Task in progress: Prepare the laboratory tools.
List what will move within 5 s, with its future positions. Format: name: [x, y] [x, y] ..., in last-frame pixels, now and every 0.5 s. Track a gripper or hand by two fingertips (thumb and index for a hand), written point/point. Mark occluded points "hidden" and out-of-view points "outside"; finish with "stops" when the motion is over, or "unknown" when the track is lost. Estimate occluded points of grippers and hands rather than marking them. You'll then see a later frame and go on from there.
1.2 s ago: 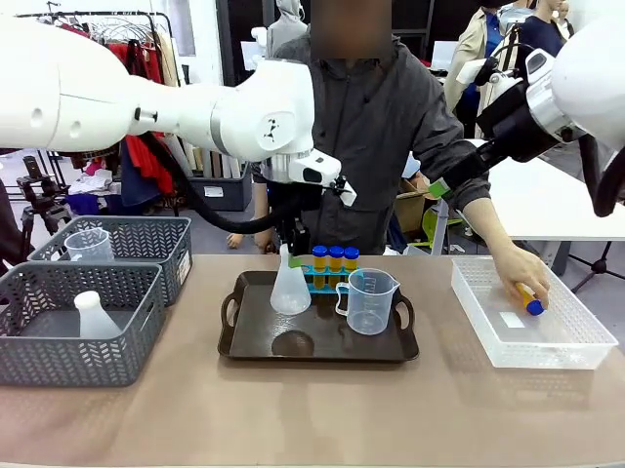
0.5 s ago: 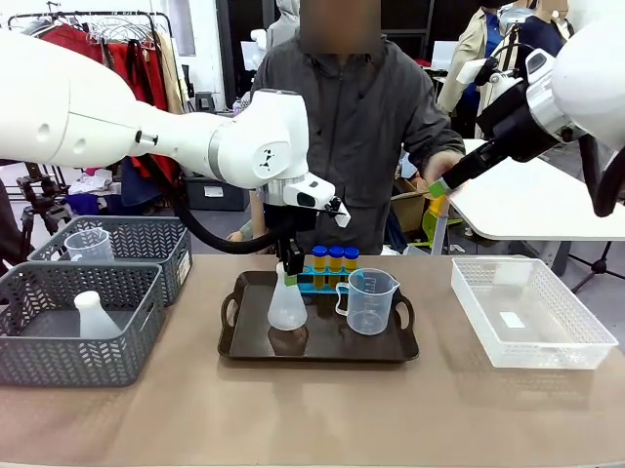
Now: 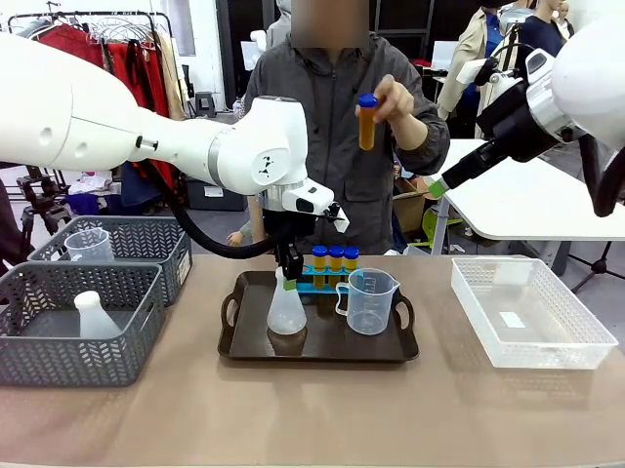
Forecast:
blue-capped test tube of orange liquid: [367, 122] [336, 100] [326, 68] [327, 26] [331, 25] [320, 94] [307, 188] [302, 252] [303, 267] stops
hand on the left: [267, 248]/[262, 254] [265, 248]/[260, 254] [265, 248]/[260, 254] [265, 248]/[260, 254] [266, 248]/[261, 254] [267, 250]/[262, 257] [269, 250]/[264, 257] [275, 248]/[270, 255] [282, 247]/[278, 254] [283, 248]/[277, 254] [280, 242]/[275, 248]
hand on the right: [358, 111]/[376, 98] [326, 92]/[345, 79] [322, 58]/[334, 56] [329, 16]/[341, 7] [331, 15]/[343, 6] [319, 84]/[325, 73] [308, 177]/[307, 168] [307, 237]/[303, 236] [302, 232]/[310, 237] [368, 240]/[380, 245] [397, 237]/[403, 244]
robot's left gripper: [292, 290]/[287, 279] [294, 291]/[287, 276] [297, 290]/[286, 267] [298, 288]/[287, 265] [299, 289]/[287, 266] [296, 260]/[283, 237] [278, 220]/[265, 196] [262, 199]/[252, 177] [242, 184]/[235, 162] [209, 180]/[205, 158] [200, 180]/[196, 158]

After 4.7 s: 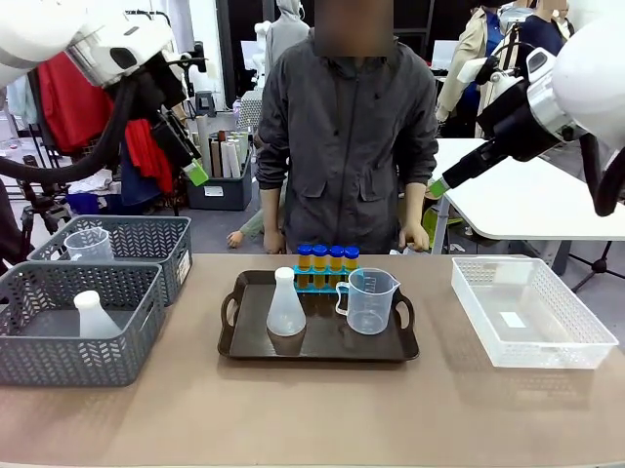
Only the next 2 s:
hand on the left: [282, 249]/[276, 254] [279, 238]/[275, 244] [275, 234]/[272, 241] [273, 241]/[270, 248] [271, 246]/[269, 253]
hand on the right: [401, 246]/[414, 251] [393, 232]/[396, 240] [388, 228]/[384, 238] [385, 241]/[382, 249] [383, 249]/[381, 255]

